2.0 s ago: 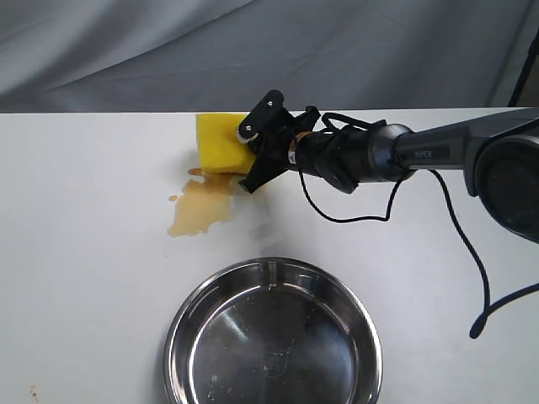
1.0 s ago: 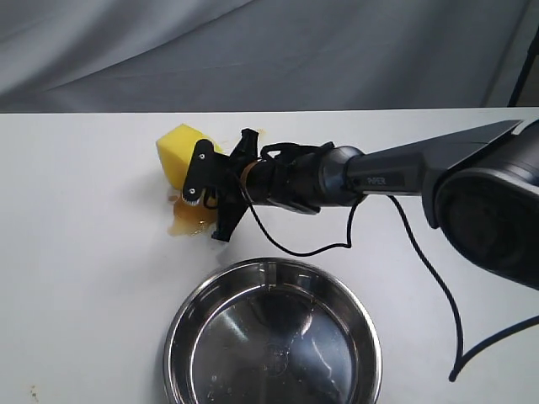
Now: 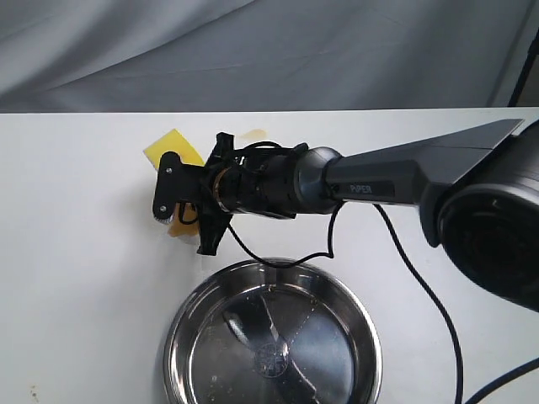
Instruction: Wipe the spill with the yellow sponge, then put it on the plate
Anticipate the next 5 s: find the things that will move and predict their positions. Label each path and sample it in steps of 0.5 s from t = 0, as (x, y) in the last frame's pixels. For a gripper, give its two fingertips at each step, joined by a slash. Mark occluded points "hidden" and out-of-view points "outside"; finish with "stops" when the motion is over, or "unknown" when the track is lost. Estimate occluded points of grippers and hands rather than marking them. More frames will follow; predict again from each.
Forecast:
yellow sponge: (178, 166) (155, 173) (144, 164) (165, 145) (176, 163) (175, 170) (175, 173) (171, 141) (202, 116) (216, 112) (235, 151)
robot's right gripper: (196, 198)/(197, 195) (181, 178)/(181, 175) (176, 152)/(177, 149) (215, 145)/(216, 143) (204, 195)/(204, 193) (188, 209)/(189, 206) (190, 169)/(191, 167) (196, 127)/(197, 124) (217, 108)/(219, 106) (233, 110)/(236, 108) (274, 129)/(277, 127)

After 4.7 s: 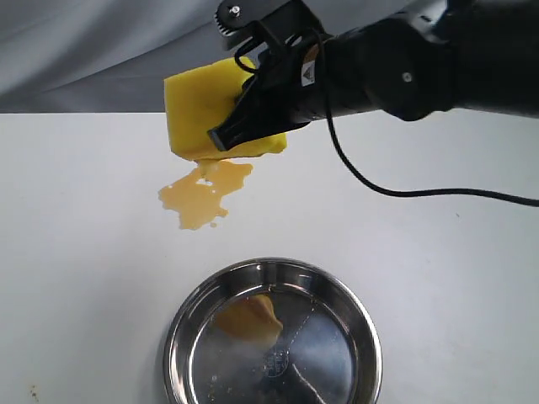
yellow sponge: (221, 110) (244, 178) (266, 246) (277, 293) (273, 311) (269, 328) (267, 341) stops
robot's right gripper: (245, 103)/(248, 102) (294, 190)/(296, 188) (312, 276)/(315, 275) (311, 278)/(313, 278) (325, 301)/(328, 300) (302, 295)/(305, 294) (277, 342)/(334, 316) (299, 210)/(355, 163) (458, 215)/(458, 215) outside outside

